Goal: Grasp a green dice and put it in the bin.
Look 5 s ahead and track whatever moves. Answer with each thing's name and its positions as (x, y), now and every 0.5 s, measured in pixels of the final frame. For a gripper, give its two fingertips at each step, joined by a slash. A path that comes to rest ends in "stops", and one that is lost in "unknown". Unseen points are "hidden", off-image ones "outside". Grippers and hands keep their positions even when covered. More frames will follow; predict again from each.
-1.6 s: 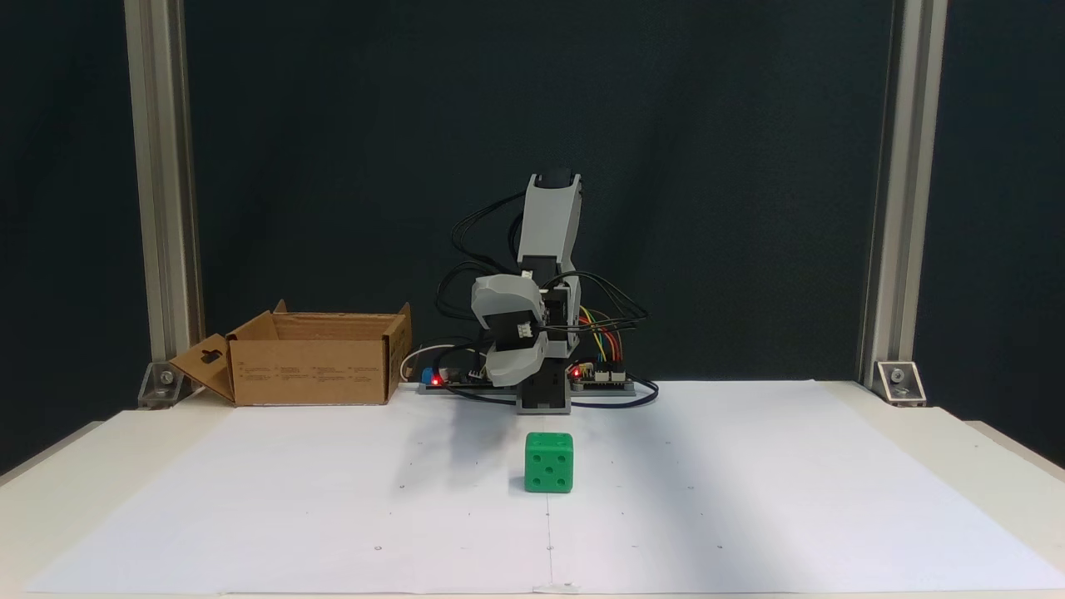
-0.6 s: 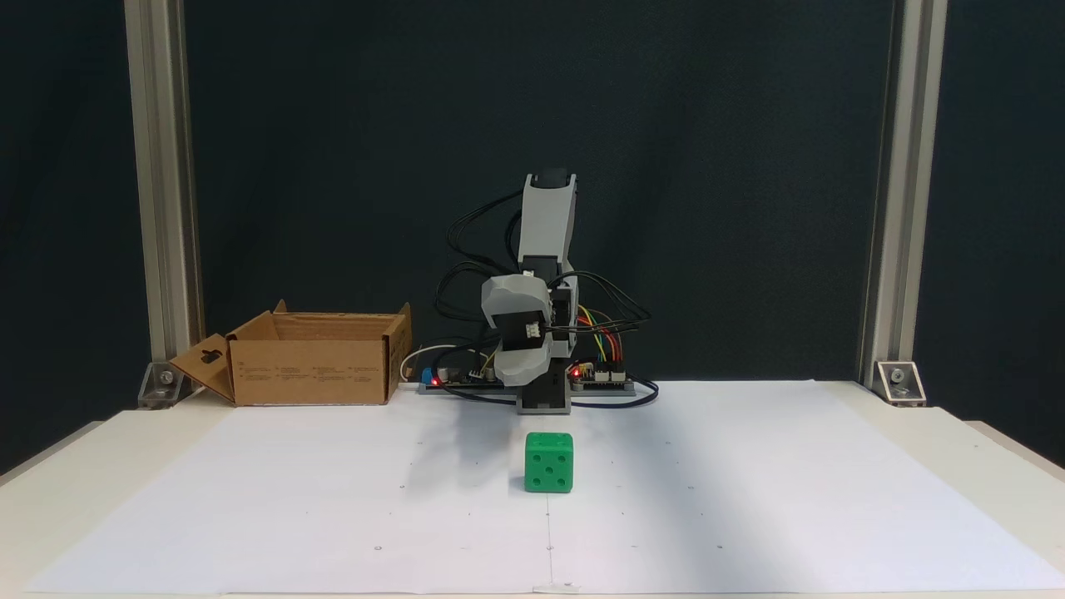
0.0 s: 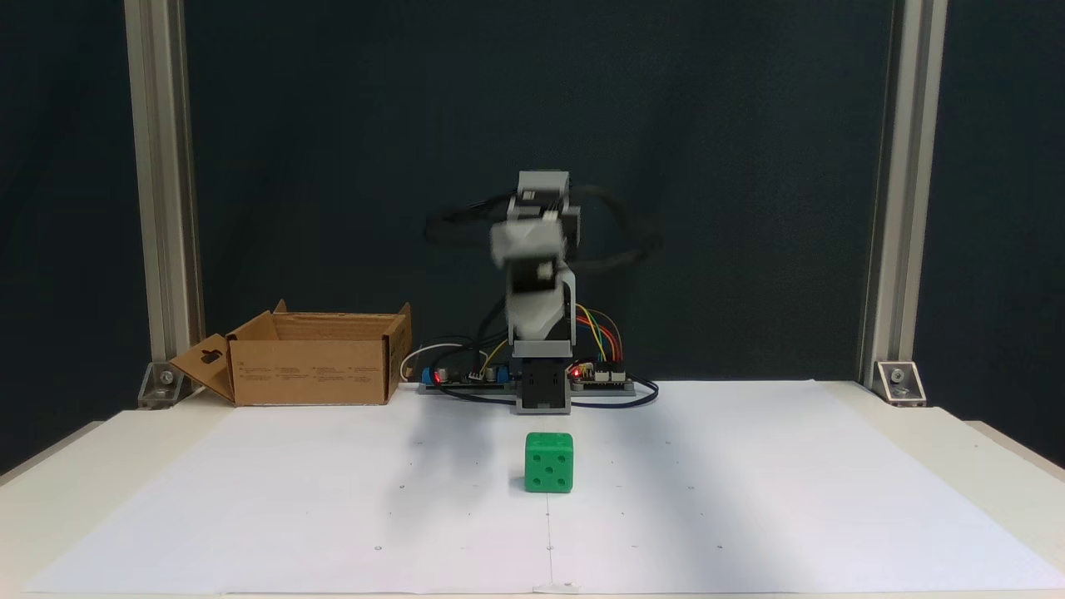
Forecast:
green dice: (549, 463) (549, 463) (549, 463) (549, 463) (549, 463) (549, 463) (549, 463) (549, 463) (549, 463) (548, 438) (545, 367)
gripper: (530, 245)/(541, 310) (532, 324)/(546, 348) (527, 358)/(544, 348) (535, 384)/(550, 367) (540, 402)/(555, 388) (553, 423)/(563, 405) (547, 454)/(559, 430) (543, 482)/(556, 453) (548, 502)/(559, 473) (551, 499)/(557, 483) (551, 376)/(558, 371)

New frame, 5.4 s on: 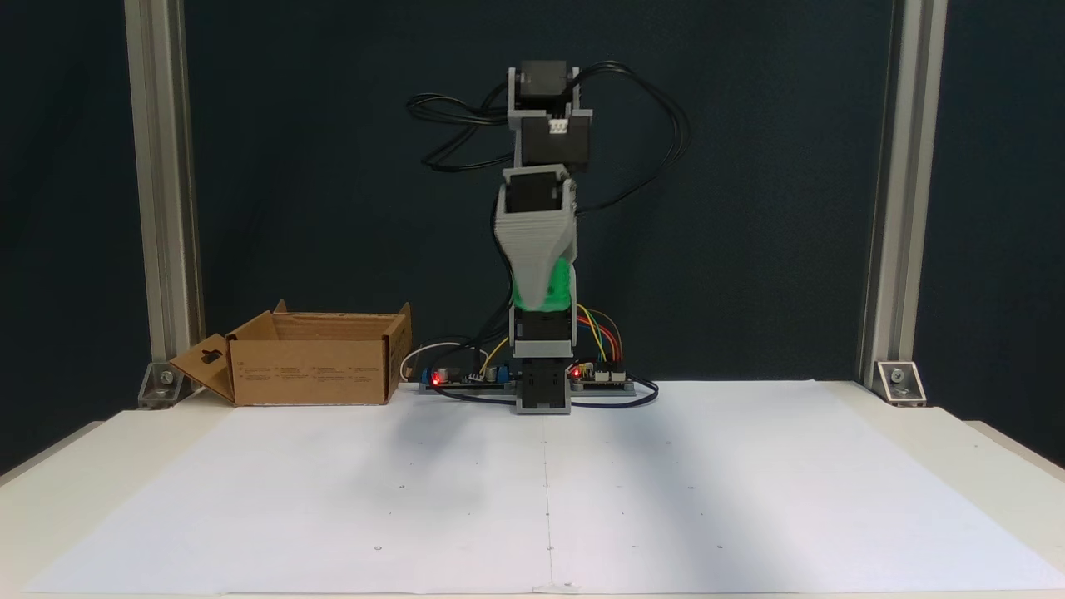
green dice: (543, 285) (423, 280) (351, 268) (323, 326) hidden hidden hidden hidden hidden hidden hidden
gripper: (538, 316)/(547, 317) (387, 307)/(415, 310) (313, 283)/(343, 288) (298, 299)/(330, 306) (260, 258)/(310, 280) (294, 185)/(352, 235) (573, 248)/(574, 289) (524, 299)/(536, 344) (522, 339)/(534, 387) stops

